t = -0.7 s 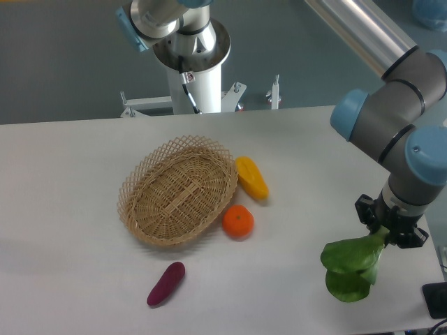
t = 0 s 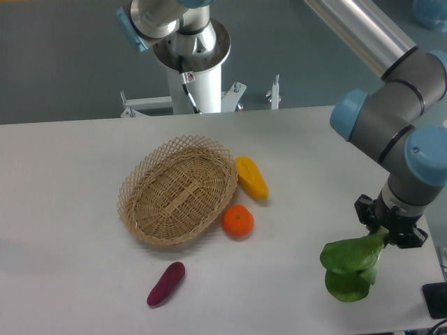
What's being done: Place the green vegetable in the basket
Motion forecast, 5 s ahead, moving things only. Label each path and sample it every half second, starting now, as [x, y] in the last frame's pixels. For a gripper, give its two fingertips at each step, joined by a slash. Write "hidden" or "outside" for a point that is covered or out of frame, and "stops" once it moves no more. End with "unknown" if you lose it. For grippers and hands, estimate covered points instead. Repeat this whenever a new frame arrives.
green bok choy: [356, 262] [334, 260] [312, 258] [267, 246] [201, 223] [164, 209] [158, 204] stops
gripper: [384, 243]/[372, 235] [381, 243]/[369, 236] [362, 238]/[350, 231] [299, 233]/[289, 225] [223, 211]/[216, 202] [187, 196]/[181, 187] [186, 199]/[174, 183] [194, 208]/[172, 179] [246, 250]/[217, 220] [342, 261]/[307, 232] [397, 249]/[359, 219]

